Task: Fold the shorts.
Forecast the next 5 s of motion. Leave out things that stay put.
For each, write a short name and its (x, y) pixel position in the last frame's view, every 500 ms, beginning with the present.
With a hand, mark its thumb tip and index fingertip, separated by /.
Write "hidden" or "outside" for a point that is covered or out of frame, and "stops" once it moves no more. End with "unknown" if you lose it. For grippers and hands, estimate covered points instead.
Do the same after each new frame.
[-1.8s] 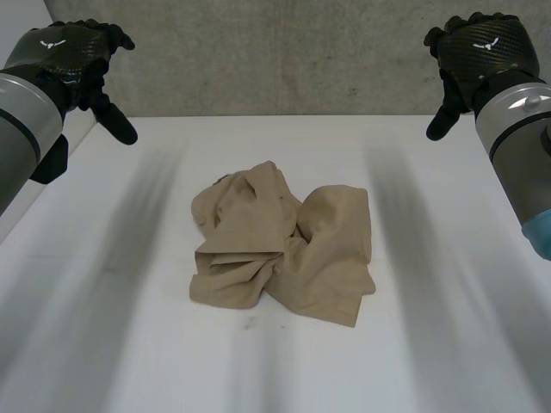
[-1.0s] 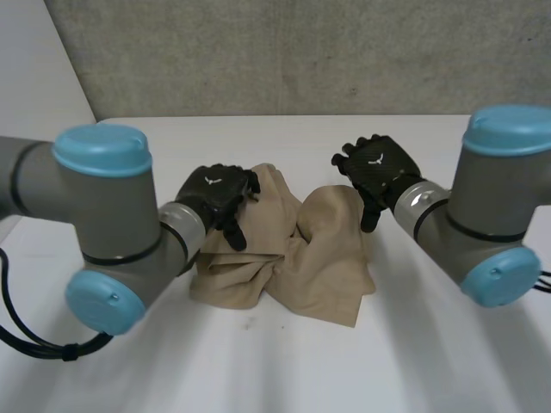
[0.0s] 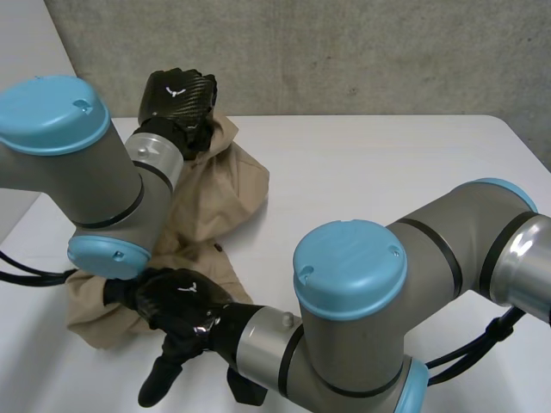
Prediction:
khaki shorts: (176, 241) (191, 261) (198, 279) (195, 271) (194, 271) (297, 234) (284, 168) (297, 153) (298, 200) (298, 218) (298, 217)
left robot hand: (205, 145)/(212, 116) (224, 165)/(235, 133) (237, 181)/(252, 148) (223, 165)/(238, 133) (224, 165)/(238, 133) (189, 188)/(205, 157) (196, 82)/(207, 56) (205, 162)/(218, 132) (198, 243)/(216, 183) (201, 301)/(213, 248) (202, 299)/(209, 265)
right robot hand: (146, 401)/(107, 297) (230, 301)/(192, 217) (288, 239)/(267, 166) (309, 253)/(272, 188) (271, 246)/(270, 217) (417, 225)/(393, 198) (377, 103)/(359, 69) (366, 189)/(343, 151) (383, 253)/(365, 214) (388, 269)/(378, 237) (386, 263)/(379, 236)

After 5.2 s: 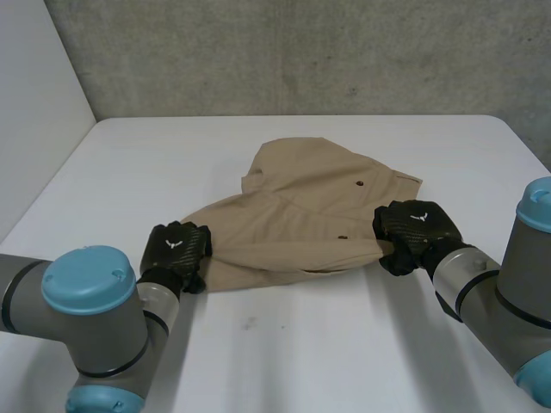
khaki shorts: (298, 217) (298, 216) (270, 169) (290, 230) (307, 264) (304, 251) (304, 251) (304, 251) (304, 251) (303, 250) (300, 243)
left robot hand: (201, 286)/(208, 256) (201, 284)/(208, 258) outside (200, 151)/(205, 127) (213, 134)/(220, 77) (237, 227)/(246, 148) (260, 346)/(270, 268) (273, 375)/(283, 300) (271, 372)/(277, 312) (270, 362)/(275, 319) (246, 334)/(251, 303)
right robot hand: (386, 262)/(379, 236) (385, 259)/(379, 234) outside (393, 177)/(380, 146) (378, 171)/(363, 118) (412, 221)/(383, 164) (452, 274)/(413, 230) (446, 271)/(411, 229) (441, 260)/(414, 221) (434, 255)/(412, 223) (424, 252)/(405, 227)

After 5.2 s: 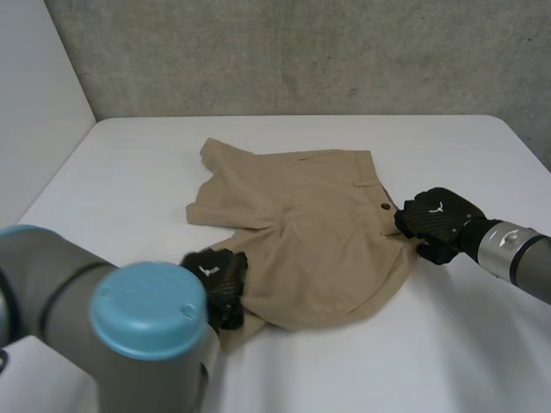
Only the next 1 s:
khaki shorts: (299, 240) (314, 278) (325, 236)
left robot hand: (236, 323)/(241, 297) (190, 348)/(205, 326) (228, 200)/(240, 179)
right robot hand: (420, 250)/(402, 229) (473, 316)/(438, 287) (455, 232)/(436, 203)

